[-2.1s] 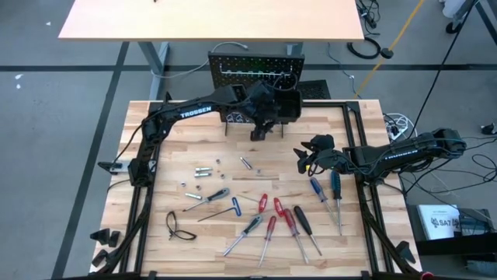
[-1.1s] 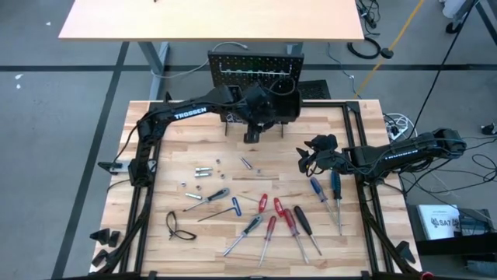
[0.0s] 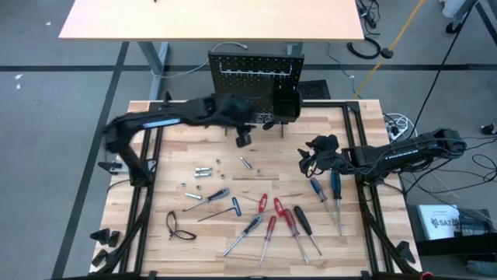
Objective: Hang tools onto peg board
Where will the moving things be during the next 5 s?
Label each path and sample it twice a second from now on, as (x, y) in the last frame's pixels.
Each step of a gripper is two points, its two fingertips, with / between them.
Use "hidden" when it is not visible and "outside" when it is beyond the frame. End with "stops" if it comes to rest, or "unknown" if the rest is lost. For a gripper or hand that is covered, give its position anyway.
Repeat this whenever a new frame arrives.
robot's left gripper: (253, 119)/(254, 126) (262, 130)/(263, 137) (262, 130)/(263, 137) (263, 130)/(265, 144) (266, 127)/(269, 143) (266, 121)/(271, 137) (265, 116)/(270, 130) (265, 117)/(270, 132) (265, 118)/(270, 132) (266, 121)/(269, 131) (266, 123)/(268, 127)

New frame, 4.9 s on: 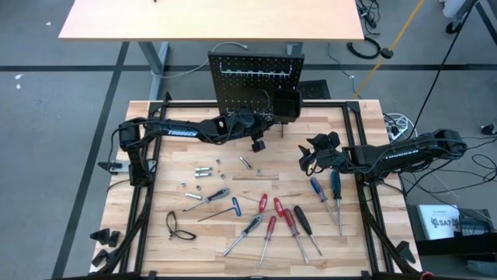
black stubby screwdriver: (270, 123) (269, 121) (268, 117) (266, 114) hidden hidden hidden hidden hidden hidden hidden
robot's left gripper: (266, 123)/(268, 128) (262, 120)/(264, 125) (261, 117)/(262, 122) (258, 118)/(260, 123) (262, 117)/(263, 122) stops
robot's right gripper: (299, 145)/(306, 140) (299, 145)/(306, 140) (299, 145)/(306, 140) (297, 148)/(304, 142) (297, 147)/(305, 142) (297, 147)/(305, 142) (297, 148)/(304, 143) (295, 149)/(302, 143) (299, 134)/(306, 132) (288, 129)/(288, 129) (284, 126)/(284, 126)

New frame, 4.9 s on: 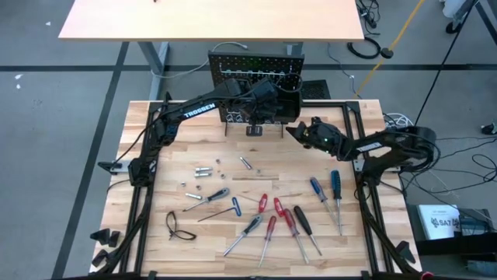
robot's left gripper: (262, 115)/(262, 120) (262, 115)/(262, 120) (262, 115)/(262, 120) (262, 114)/(262, 120) (261, 115)/(261, 120) (262, 114)/(261, 119) (260, 112)/(260, 118) (260, 111)/(260, 117) (262, 110)/(262, 116) (263, 104)/(263, 116) (257, 98)/(257, 115)
robot's right gripper: (285, 127)/(285, 127) (285, 121)/(285, 121) (282, 117)/(282, 117) (283, 119)/(283, 119) (278, 119)/(278, 119) stops

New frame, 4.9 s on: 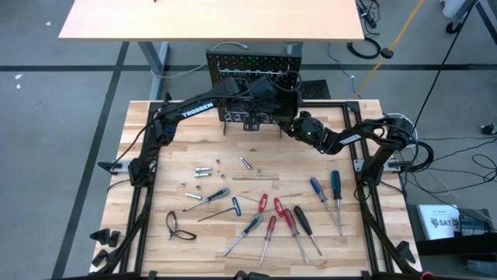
robot's left gripper: (257, 99)/(257, 116) (261, 102)/(261, 119) (259, 107)/(260, 123) (248, 114)/(251, 129) (233, 107)/(239, 122) (248, 127)/(256, 129) (255, 114)/(266, 115) (262, 116)/(272, 117) (267, 114)/(277, 115) (269, 116)/(275, 117) (271, 120)/(276, 122)

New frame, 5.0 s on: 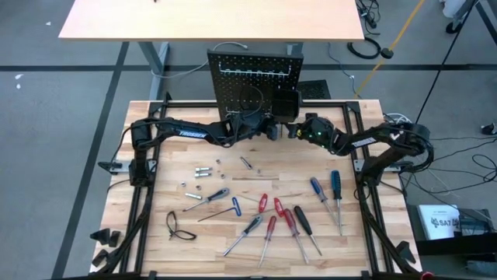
robot's left gripper: (271, 120)/(276, 122) (259, 116)/(264, 120) (228, 116)/(234, 121) (229, 117)/(235, 121) stops
robot's right gripper: (285, 124)/(285, 124) (299, 127)/(299, 127) (290, 134)/(296, 122) (287, 132)/(295, 120) (282, 126)/(291, 116) (282, 128)/(291, 118) (279, 130)/(288, 122) (292, 136)/(299, 132) (291, 127)/(301, 119) (281, 130)/(289, 122) (276, 123)/(285, 116)

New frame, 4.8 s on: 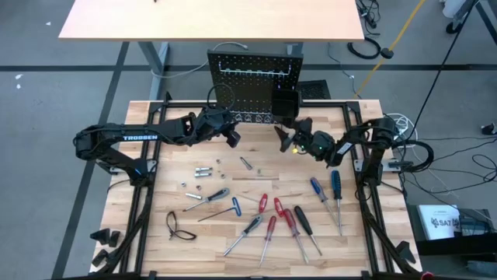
black stubby screwdriver: (287, 124) (287, 124) (288, 124) (292, 123) (288, 121) (280, 117) (281, 115) (281, 114) (281, 114) hidden hidden
robot's right gripper: (275, 125)/(284, 117) (278, 121)/(284, 117) stops

